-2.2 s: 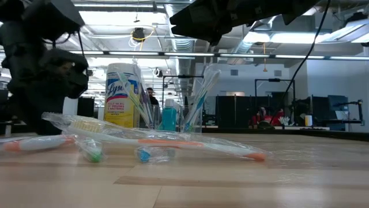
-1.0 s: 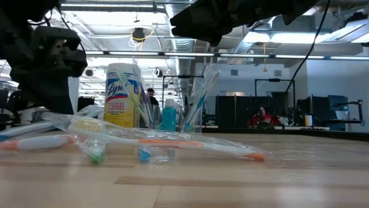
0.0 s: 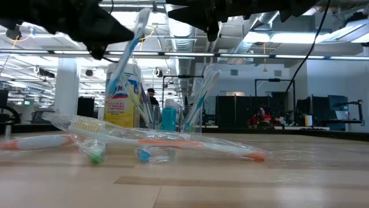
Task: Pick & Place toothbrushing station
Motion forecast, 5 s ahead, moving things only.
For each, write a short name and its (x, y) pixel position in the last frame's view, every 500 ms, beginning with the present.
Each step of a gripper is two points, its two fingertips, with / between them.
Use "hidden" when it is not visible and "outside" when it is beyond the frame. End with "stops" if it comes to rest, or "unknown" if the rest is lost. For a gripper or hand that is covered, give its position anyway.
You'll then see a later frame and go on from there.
wrapped blue toothbrush: (128, 54) (140, 42) (146, 36) (149, 33) (151, 31) (163, 37) (166, 39) (166, 40) (168, 38) (172, 34) (177, 46)
robot's left gripper: (134, 37)/(134, 37) (143, 28)/(143, 28) (147, 22)/(147, 22) (150, 22)/(150, 22) (151, 19)/(151, 19) (166, 26)/(166, 26) (166, 27)/(166, 27) (166, 28)/(166, 28) (164, 32)/(164, 31) (155, 27)/(156, 23) (152, 28)/(152, 24)
robot's right gripper: (166, 3)/(168, 15) (166, 12)/(169, 23) (165, 4)/(168, 15) (165, 3)/(168, 14) (165, 7)/(169, 17) (165, 8)/(169, 18) (167, 12)/(168, 17) (167, 15)/(167, 16) (168, 14)/(168, 14) (174, 6)/(174, 6) (178, 25)/(178, 25)

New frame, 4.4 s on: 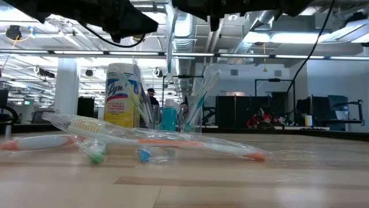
wrapped blue toothbrush: (171, 32) (176, 44) (180, 56) (185, 68) (186, 73) (186, 78) (185, 86) (184, 93) (184, 97) (184, 98) (190, 98)
robot's right gripper: (173, 4)/(173, 4) (177, 22)/(177, 22) (182, 37)/(182, 37) (184, 46)/(184, 46) (186, 47)/(186, 47) (184, 61)/(184, 61) (183, 69)/(183, 69) (181, 74)/(182, 74) (182, 79)/(183, 79) stops

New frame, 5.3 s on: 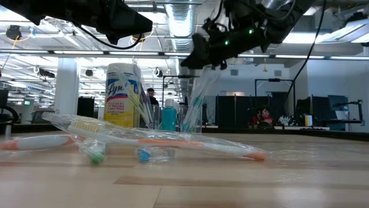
wrapped green toothbrush: (94, 144) (94, 144) (94, 144) (94, 144) (94, 144) (94, 144) (94, 144) (94, 144) (96, 144) (98, 142) (101, 140)
robot's left gripper: (152, 28)/(152, 25) (151, 29)/(151, 25) (136, 47)/(135, 41) (115, 43)/(111, 34) (91, 84)/(85, 80) (93, 107)/(89, 106) (98, 109)/(91, 108) (101, 114)/(96, 113) (105, 121)/(99, 121) (102, 126)/(100, 127) (105, 121)/(105, 121)
robot's right gripper: (181, 65)/(187, 68) (187, 42)/(192, 46) (193, 35)/(194, 39) (198, 42)/(198, 45) (196, 40)/(197, 43) stops

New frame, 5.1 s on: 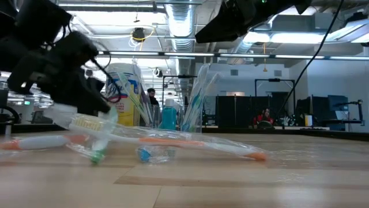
wrapped green toothbrush: (104, 135) (116, 102) (130, 64) (150, 54) (170, 45) (178, 40) (177, 38) (172, 41) (170, 42) stops
robot's left gripper: (109, 113)/(109, 113) (121, 59)/(121, 59) (132, 23)/(132, 23) (148, 3)/(148, 3) outside outside outside outside outside outside outside
robot's right gripper: (196, 39)/(196, 41) (193, 27)/(193, 32) (176, 22)/(176, 29) (175, 8)/(174, 18) (176, 5)/(174, 15) (175, 6)/(174, 14) (175, 6)/(174, 12) (175, 12)/(174, 14) (175, 14)/(175, 14) (174, 18)/(174, 18) (174, 24)/(174, 24)

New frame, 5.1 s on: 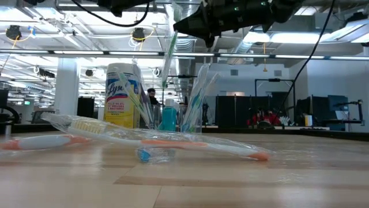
wrapped green toothbrush: (171, 45) (178, 60) (184, 66) (191, 69) (191, 72) (189, 80) (188, 87) (187, 93) (188, 94) (188, 96) (187, 97)
robot's left gripper: outside (153, 6)/(153, 6) stops
robot's right gripper: (174, 28)/(174, 28) (180, 41)/(180, 41) (185, 47)/(185, 47) (192, 48)/(192, 48) (192, 54)/(192, 54) (189, 62)/(189, 62) (186, 72)/(186, 72) (186, 75)/(187, 75) (187, 76)/(187, 77) (187, 76)/(188, 77) (187, 76)/(190, 79)

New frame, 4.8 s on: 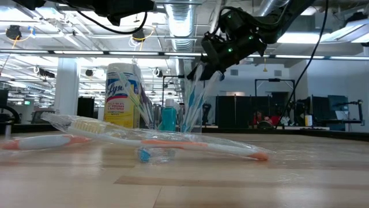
wrapped green toothbrush: (188, 96) (185, 99) (183, 99) (183, 99) (183, 99) (183, 99) (183, 100) (184, 101) (185, 102) stops
robot's right gripper: (187, 77)/(189, 78) (185, 70)/(188, 73) (185, 66)/(187, 69) (181, 58)/(184, 62) (171, 64)/(174, 67) (169, 65)/(172, 68) (170, 71)/(172, 73) (172, 77)/(172, 77) (171, 76)/(171, 77) (169, 72)/(172, 75) (171, 54)/(174, 58)

